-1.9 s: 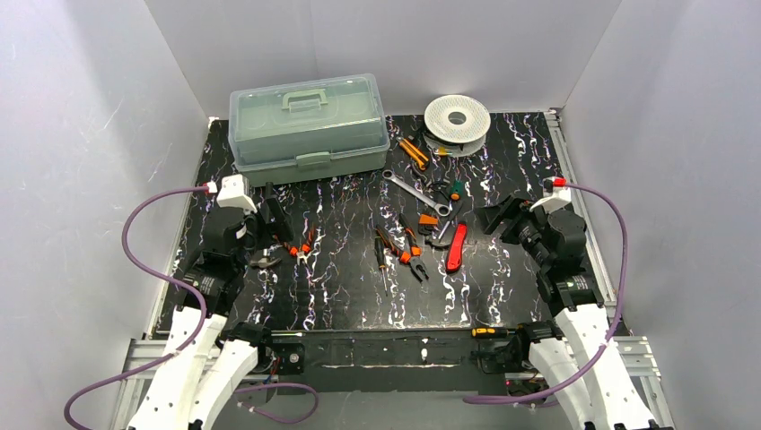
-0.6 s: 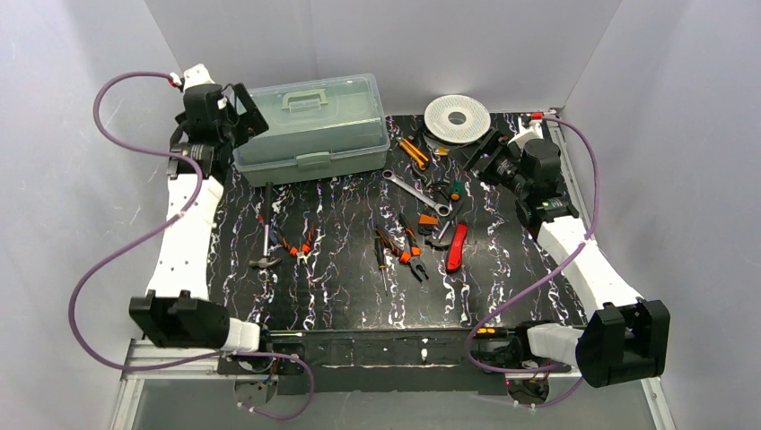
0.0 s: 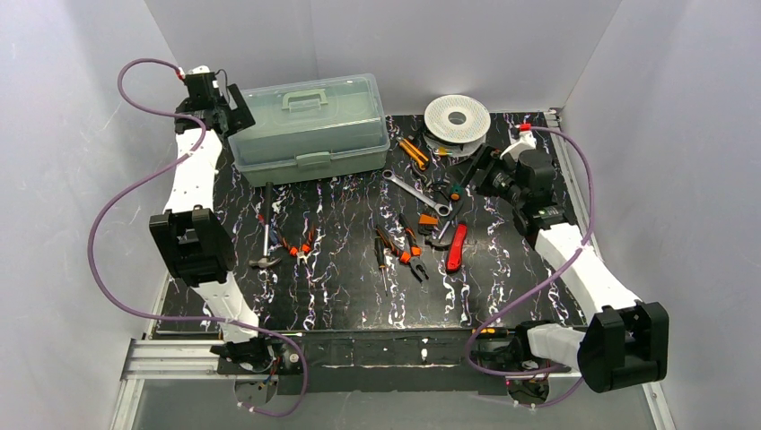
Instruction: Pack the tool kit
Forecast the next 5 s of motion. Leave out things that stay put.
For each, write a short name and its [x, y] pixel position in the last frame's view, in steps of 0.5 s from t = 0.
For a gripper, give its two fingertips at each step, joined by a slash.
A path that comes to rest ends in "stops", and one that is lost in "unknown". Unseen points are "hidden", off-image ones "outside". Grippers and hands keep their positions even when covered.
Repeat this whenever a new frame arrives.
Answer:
green toolbox with clear lid: [309, 131] [309, 131] [319, 134] [338, 140] [340, 140] [340, 140] [340, 143] [339, 151] [339, 158] stops
black-handled claw hammer: [265, 230] [265, 230] [270, 238] [282, 250] [283, 252] [283, 252] [284, 253] [286, 255] stops
robot's left gripper: [210, 137]/[243, 122] [231, 140]/[254, 121] [252, 161]/[270, 140] [303, 192]/[325, 176] [271, 155]/[305, 148] [271, 113]/[304, 111] [278, 119]/[301, 111] [291, 154]/[310, 140] [286, 128]/[307, 114] [303, 141]/[321, 123] [306, 141]/[323, 124]
robot's right gripper: [449, 167]/[469, 173] [459, 172]/[481, 177] [457, 179]/[478, 184] [452, 184]/[473, 188] [443, 189]/[462, 195] [441, 189]/[460, 195] [429, 188]/[445, 193] [393, 172]/[403, 184] [383, 155]/[389, 169] [381, 156]/[384, 173] [381, 151]/[381, 163]

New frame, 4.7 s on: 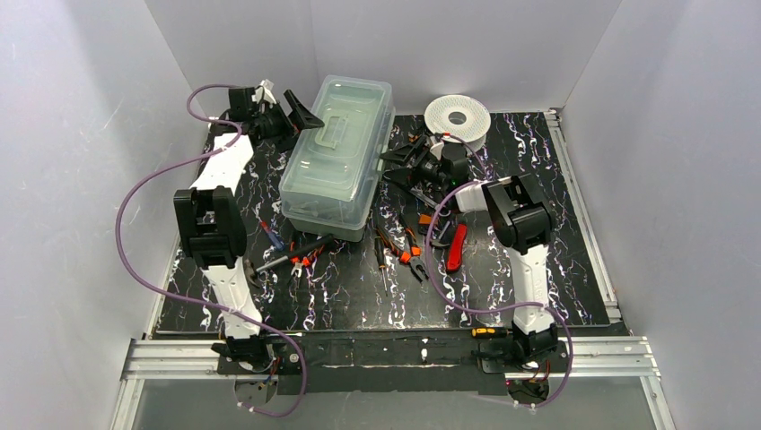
robot's left gripper: [304, 141]/[322, 123] [306, 141]/[323, 124] [306, 141]/[324, 125] [307, 143]/[326, 128] [307, 143]/[327, 129] [306, 144]/[327, 130] [305, 144]/[327, 131] [299, 142]/[323, 130] [297, 131]/[328, 131] [304, 118]/[334, 132] [307, 121]/[321, 132]
robot's right gripper: [381, 155]/[384, 172] [381, 151]/[381, 163] [383, 153]/[387, 166] [384, 154]/[391, 166] [386, 155]/[393, 172] [387, 156]/[393, 174] [384, 151]/[387, 170] [411, 161]/[415, 180] [408, 146]/[421, 160] [409, 148]/[424, 159] [413, 149]/[428, 160]

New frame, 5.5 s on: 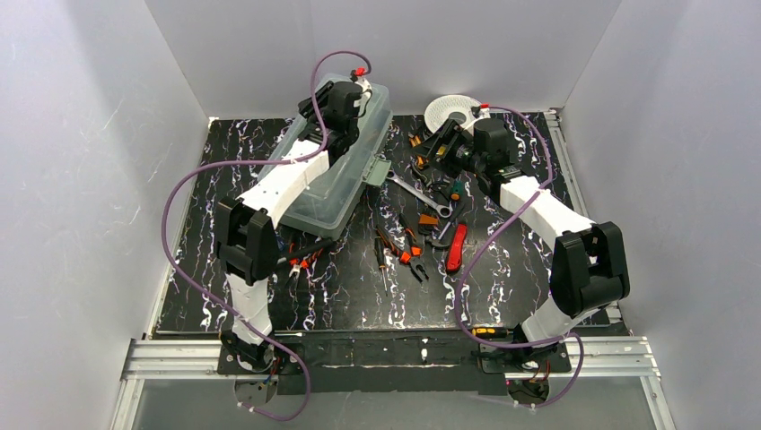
green toolbox with clear lid: [327, 156] [327, 156] [328, 156] [336, 159] [348, 163] [353, 163] [364, 162] [376, 162] stops
large orange-black pliers: [405, 249] [405, 249] [405, 249] [407, 250] [410, 251] [412, 251] [415, 251] [421, 252] [424, 252] [428, 253] [430, 253]
red utility knife: [457, 246] [457, 246] [457, 246] [457, 246] [457, 246] [457, 246] [458, 247] [464, 250] [467, 251] [471, 252] [474, 253]
silver wrench: [417, 194] [417, 194] [417, 194] [417, 194] [418, 194] [421, 194] [427, 196] [437, 197] [440, 197] stops
hex key set in orange holder: [428, 223] [428, 223] [428, 223] [428, 223] [428, 223] [428, 223] [432, 223] [441, 223] [445, 223] [450, 223] [453, 223]
stubby green screwdriver: [455, 190] [455, 190] [455, 190] [455, 190] [455, 190] [455, 190] [458, 190] [466, 191] [470, 189] [475, 188] [478, 186]
small steel hammer: [446, 228] [446, 228] [446, 228] [446, 228] [446, 228] [446, 228] [449, 229] [458, 232] [462, 233] [465, 233] [468, 234]
robot's left gripper: [299, 104]/[307, 111] [278, 97]/[304, 105] [271, 140]/[291, 123] [294, 153]/[304, 133] [310, 150]/[319, 131] [312, 141]/[322, 123] [335, 153]/[345, 141] [338, 160]/[344, 152] [344, 175]/[351, 167] [327, 145]/[334, 135] [335, 137]/[348, 120]
robot's right gripper: [414, 149]/[429, 160] [413, 147]/[429, 160] [385, 140]/[404, 153] [375, 136]/[396, 149] [351, 115]/[374, 126] [340, 124]/[362, 132] [344, 128]/[365, 136] [350, 128]/[371, 135] [345, 129]/[366, 136] [346, 126]/[357, 135] [350, 128]/[357, 137]

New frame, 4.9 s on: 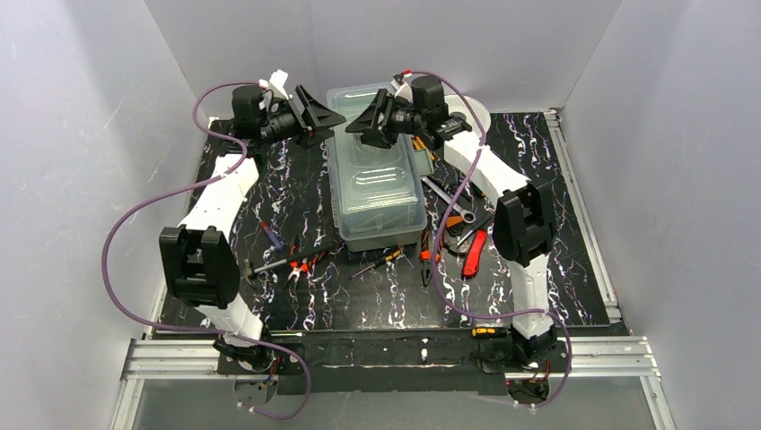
green toolbox with clear lid: [377, 167] [377, 167] [377, 167] [376, 166] [374, 162] [364, 157] [361, 155] [351, 154] [342, 157] [334, 163] [331, 166]
robot's left gripper: [333, 132]/[344, 118] [340, 128]/[355, 110] [359, 133]/[368, 126] [364, 131]/[366, 129] [349, 120]/[351, 118] [328, 121]/[329, 119] [317, 121]/[317, 118] [272, 134]/[273, 131] [250, 159]/[258, 132] [253, 190]/[255, 161] [239, 196]/[233, 167]
robot's right gripper: [345, 129]/[355, 139] [351, 129]/[358, 137] [352, 131]/[359, 139] [373, 122]/[384, 133] [415, 120]/[432, 130] [410, 167]/[429, 173] [416, 189]/[422, 191] stops

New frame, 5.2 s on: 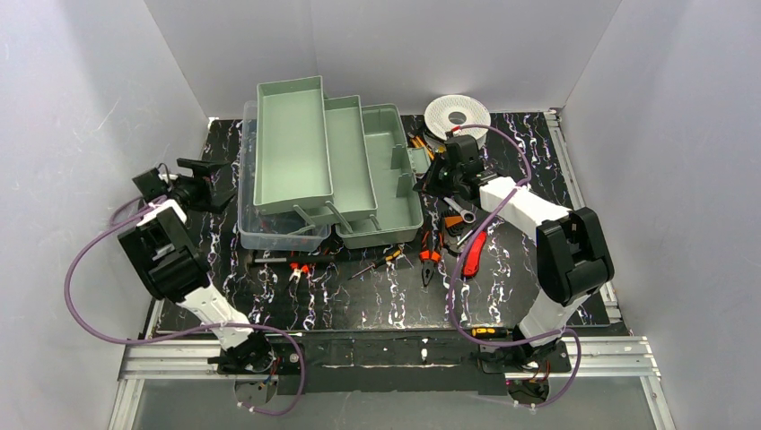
robot's left gripper: [232, 192]/[227, 162] [231, 169]/[243, 153] [241, 197]/[244, 194] [245, 177]/[247, 176] [239, 187]/[259, 173] [210, 198]/[239, 175] [246, 258]/[266, 229] [257, 295]/[266, 263] [268, 283]/[272, 258] [271, 265]/[272, 256] [254, 271]/[255, 268]
robot's right gripper: [416, 188]/[416, 188] [415, 188]/[415, 188] [414, 189]/[414, 189] [416, 187]/[416, 187] [412, 186]/[415, 187] [414, 189]/[428, 192] [420, 236]/[441, 237] [429, 235]/[448, 235] [432, 230]/[450, 231] stops

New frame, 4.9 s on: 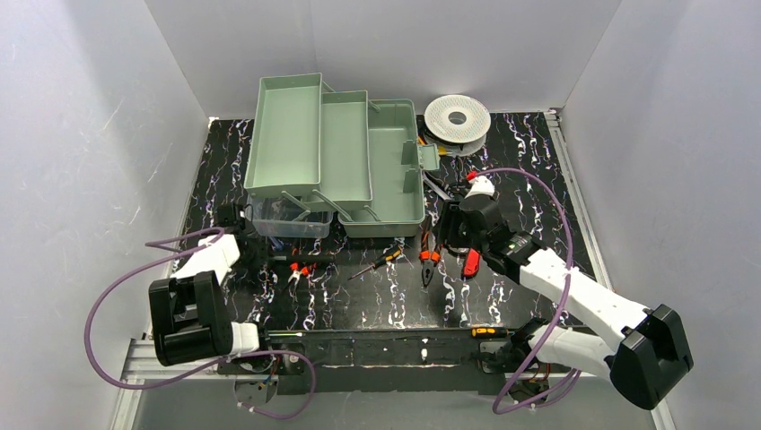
black-handled claw hammer: [290, 258] [260, 261] [221, 218] [273, 198] [333, 179] [392, 161] [394, 169] [391, 175] [391, 183] [391, 190] [391, 190]
robot's left gripper: [271, 261]/[271, 258] [226, 256]/[227, 253] [197, 197]/[200, 194] [261, 130]/[264, 128] [377, 132]/[380, 132] [397, 143]/[400, 143] [391, 156]/[394, 156] [385, 155]/[403, 153] [375, 139]/[408, 141] [320, 177]/[355, 190] [337, 240]/[367, 258]
robot's right gripper: [434, 228]/[452, 229] [437, 232]/[454, 233] [433, 229]/[450, 229] [435, 225]/[451, 224] [440, 223]/[457, 223] [453, 222]/[469, 223] [455, 225]/[471, 227] [456, 229]/[473, 231] [451, 237]/[478, 239] [455, 245]/[483, 250] [455, 260]/[480, 265]

